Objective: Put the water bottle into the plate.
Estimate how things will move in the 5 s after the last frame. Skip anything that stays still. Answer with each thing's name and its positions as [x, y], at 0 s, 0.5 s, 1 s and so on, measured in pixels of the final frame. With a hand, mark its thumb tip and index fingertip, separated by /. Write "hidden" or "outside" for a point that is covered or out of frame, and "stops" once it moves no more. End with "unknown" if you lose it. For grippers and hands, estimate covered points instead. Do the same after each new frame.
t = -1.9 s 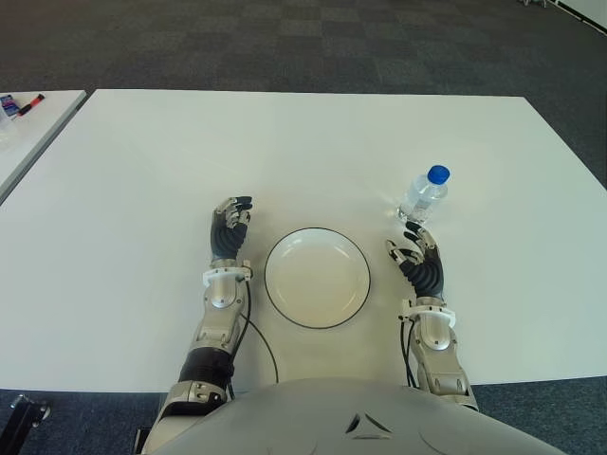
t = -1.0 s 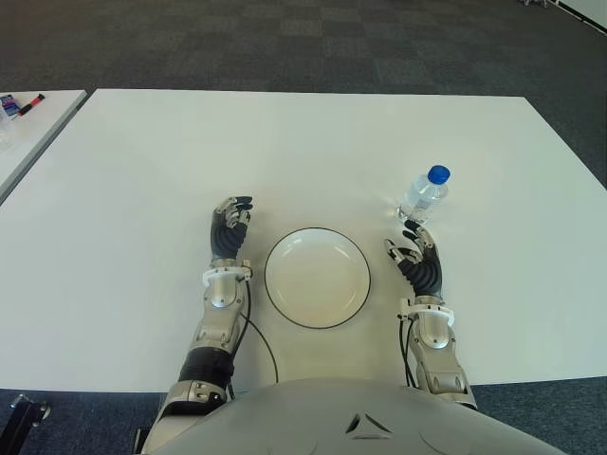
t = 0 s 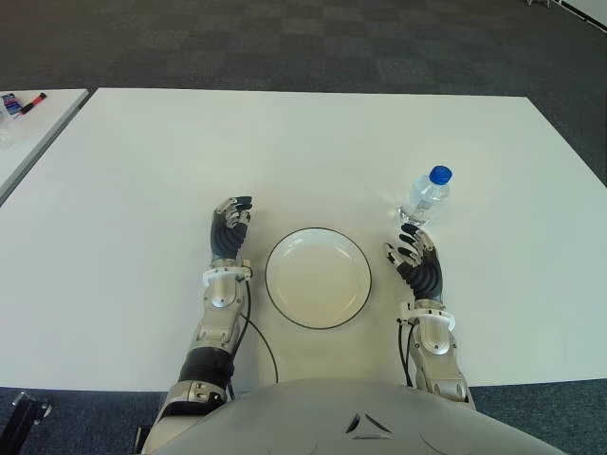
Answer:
right robot hand: [385, 244]/[402, 226] [388, 242]/[404, 221] [391, 238]/[407, 212] [392, 239]/[410, 212] [403, 237]/[429, 213] [414, 236]/[443, 217] [419, 235]/[454, 219] [419, 236]/[457, 220] [419, 236]/[462, 221] [416, 232]/[458, 219] [412, 232]/[454, 218]

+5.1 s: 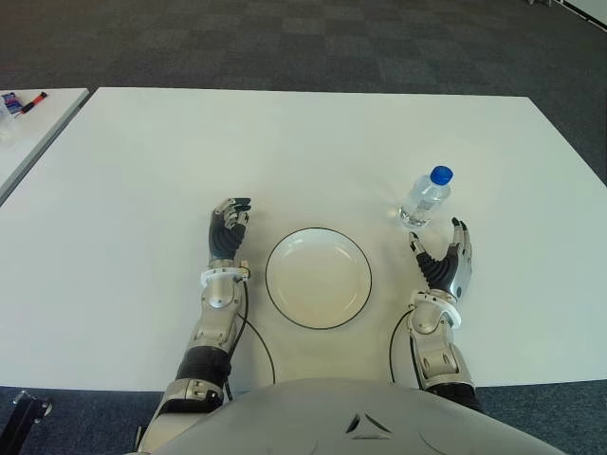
clear water bottle with blue cap: [424, 197] [424, 197] [424, 197] [424, 197] [421, 194] [416, 192] [414, 191] [412, 190] [410, 189] stops
right robot hand: [412, 232]/[453, 218] [411, 232]/[452, 217] [408, 230]/[450, 215] [403, 222]/[443, 206] [398, 213]/[438, 202] [394, 208]/[432, 199] [391, 205]/[430, 197] [389, 204]/[428, 195] [391, 201]/[428, 191] [391, 196]/[426, 189] [389, 189]/[423, 183]

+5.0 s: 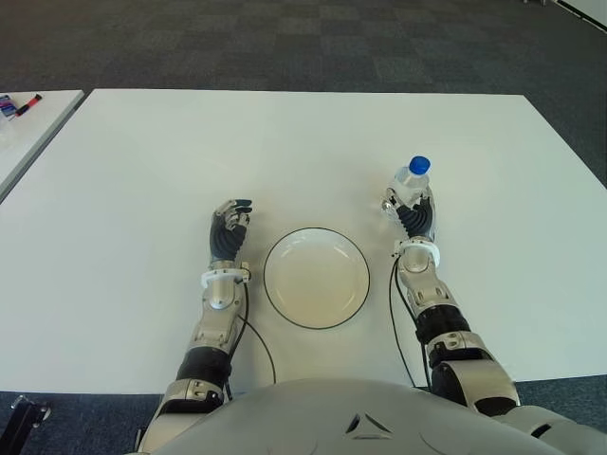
clear water bottle with blue cap: [407, 188] [404, 186] [396, 183] [394, 182] [393, 182] [387, 187] [384, 188] [385, 188] [387, 188] stops
right robot hand: [389, 189]/[423, 183] [386, 184]/[420, 178] [378, 182]/[411, 176] [377, 180]/[409, 175] [376, 180]/[404, 175] [370, 186]/[395, 180] [367, 188]/[390, 182] stops

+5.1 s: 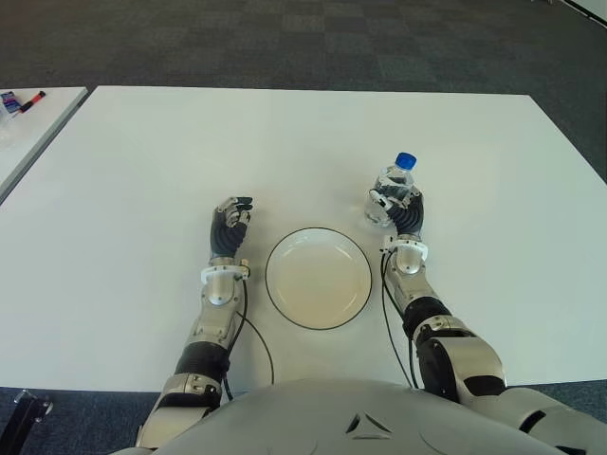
clear water bottle with blue cap: [390, 191] [393, 184] [393, 187] [392, 191] [385, 201] [373, 213] [361, 225] [355, 232] [350, 235] [342, 236] [335, 235]
right robot hand: [371, 191]/[391, 185] [371, 190]/[397, 177] [371, 195]/[399, 180] [369, 200]/[399, 183] [362, 213]/[390, 192] [352, 227]/[379, 202] [341, 240]/[367, 212] [336, 247]/[361, 218] [330, 251]/[353, 220] [321, 252]/[345, 220] [315, 250]/[338, 218]

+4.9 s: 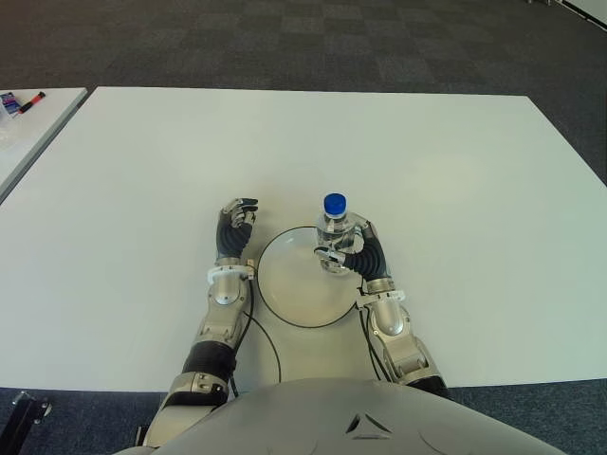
clear water bottle with blue cap: [336, 235] [334, 234] [333, 233] [332, 232] [332, 231] [333, 231] [335, 232] [340, 228] [345, 227] [349, 225] [345, 228]
right robot hand: [315, 250]/[339, 218] [313, 250]/[337, 217] [312, 249]/[336, 216] [311, 247]/[335, 215] [311, 246]/[335, 214] [312, 246]/[336, 214] [314, 249]/[338, 215] [319, 248]/[344, 211] [323, 249]/[350, 210] [327, 247]/[355, 209] [324, 252]/[350, 210]

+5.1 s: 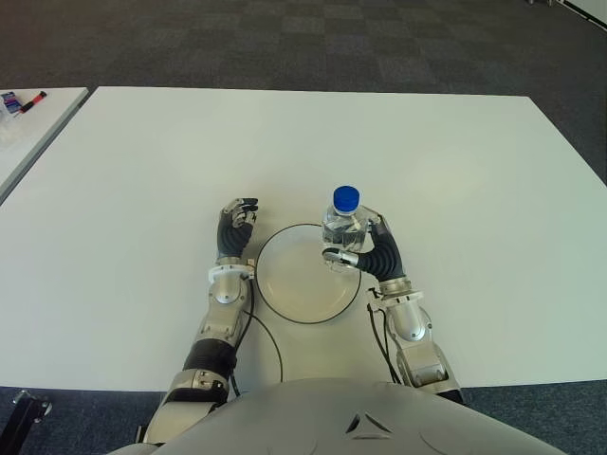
clear water bottle with blue cap: [343, 229] [334, 234] [329, 237] [327, 239] [326, 241] [324, 243] [324, 246] [324, 249] stops
right robot hand: [322, 253]/[348, 210] [314, 259]/[339, 212] [310, 261]/[334, 215] [308, 262]/[331, 217] [306, 263]/[329, 219] [304, 264]/[328, 222] [304, 266]/[328, 226] [304, 269]/[329, 229] [305, 273]/[330, 234] stops

